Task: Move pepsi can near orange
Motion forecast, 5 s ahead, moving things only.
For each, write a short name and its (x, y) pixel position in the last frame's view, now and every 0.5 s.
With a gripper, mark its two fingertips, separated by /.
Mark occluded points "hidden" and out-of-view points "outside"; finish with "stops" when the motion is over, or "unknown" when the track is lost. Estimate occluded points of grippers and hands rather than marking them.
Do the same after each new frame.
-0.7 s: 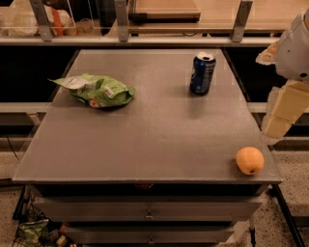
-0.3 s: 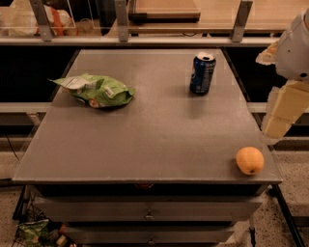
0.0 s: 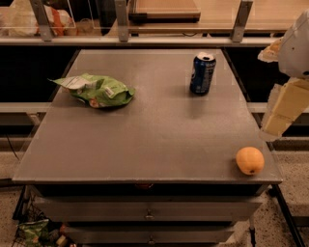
blue pepsi can: (202, 73) (202, 73) (202, 73) (202, 73) (202, 73) (202, 73) (202, 73) (202, 73) (203, 72) (208, 72) (217, 74)
robot gripper: (267, 137)/(260, 57) (251, 116)/(262, 47) (237, 95)/(259, 38) (222, 79)/(245, 36) (214, 74)/(236, 37) (208, 75)/(231, 40) (204, 78)/(226, 45) (201, 79)/(218, 51) (199, 76)/(207, 61) (205, 76)/(212, 61) (214, 79)/(221, 63)

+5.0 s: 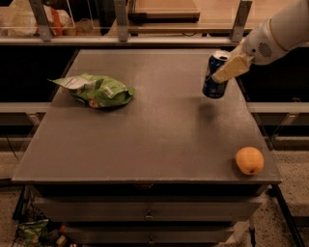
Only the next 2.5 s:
blue pepsi can: (217, 74) (236, 90) (248, 104) (256, 118) (250, 119) (233, 117)
robot gripper: (214, 79)/(221, 63) (234, 95)/(240, 78) (245, 109)/(252, 91) (252, 122)/(260, 104) (246, 124)/(254, 106) (230, 121)/(238, 103)

